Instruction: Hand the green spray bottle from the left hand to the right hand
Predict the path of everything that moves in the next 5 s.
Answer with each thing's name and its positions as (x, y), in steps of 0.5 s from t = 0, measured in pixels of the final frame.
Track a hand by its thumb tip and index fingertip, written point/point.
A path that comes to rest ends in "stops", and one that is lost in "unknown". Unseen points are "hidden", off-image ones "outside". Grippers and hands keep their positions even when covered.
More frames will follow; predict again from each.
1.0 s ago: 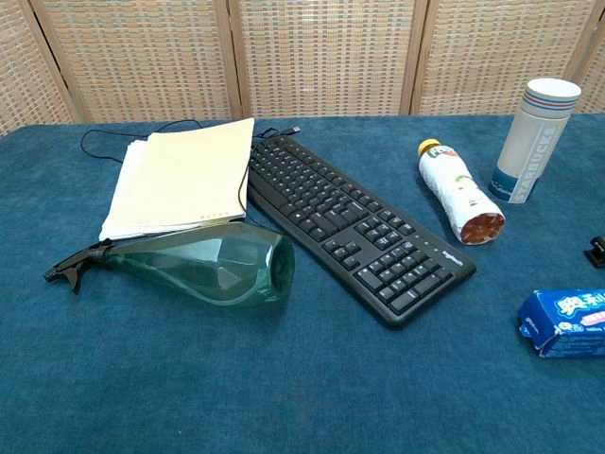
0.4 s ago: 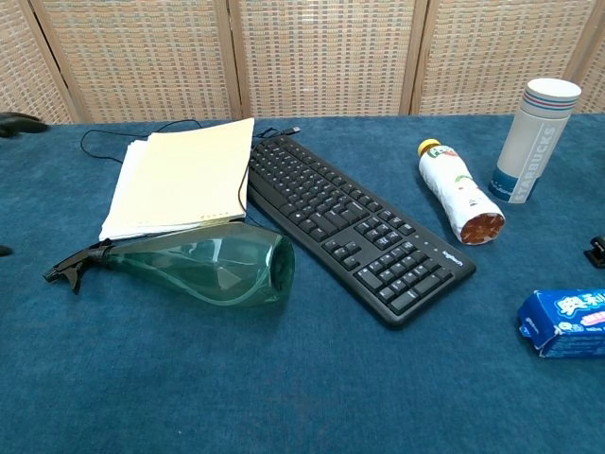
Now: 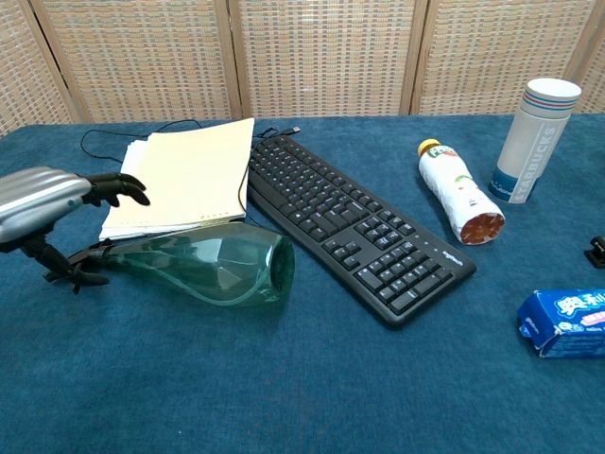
green spray bottle: (193, 264) (193, 264) (184, 230) (253, 159) (374, 145) (407, 145) (412, 145) (418, 146) (426, 151) (433, 154) (437, 153)
left robot hand: (107, 281)/(147, 202) (146, 291)/(174, 234) (143, 260)/(154, 216) (203, 196)/(211, 152) (314, 184)/(319, 139) (350, 184)/(349, 137) (354, 184)/(352, 137) (360, 185)/(356, 137) (365, 179)/(361, 132) (367, 175)/(374, 92) (368, 168)/(380, 58)
right robot hand: outside outside outside outside (591, 191)/(541, 63) (525, 198)/(458, 74) (482, 197)/(430, 83) (455, 196)/(411, 88) (443, 195)/(412, 110) (443, 195)/(419, 123) (449, 194)/(424, 121)

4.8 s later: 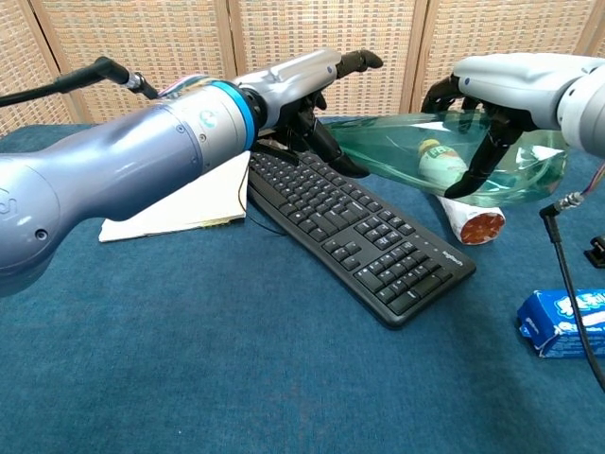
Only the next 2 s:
green spray bottle: (436, 154) (439, 150) (450, 152) (425, 134) (348, 100)
left robot hand: (368, 174)/(381, 64) (370, 159)/(379, 47) (256, 114)/(242, 20) outside outside
right robot hand: (446, 196)/(423, 123) (453, 191)/(427, 119) (463, 191)/(441, 120) (436, 177)/(423, 105) (347, 143)/(345, 83)

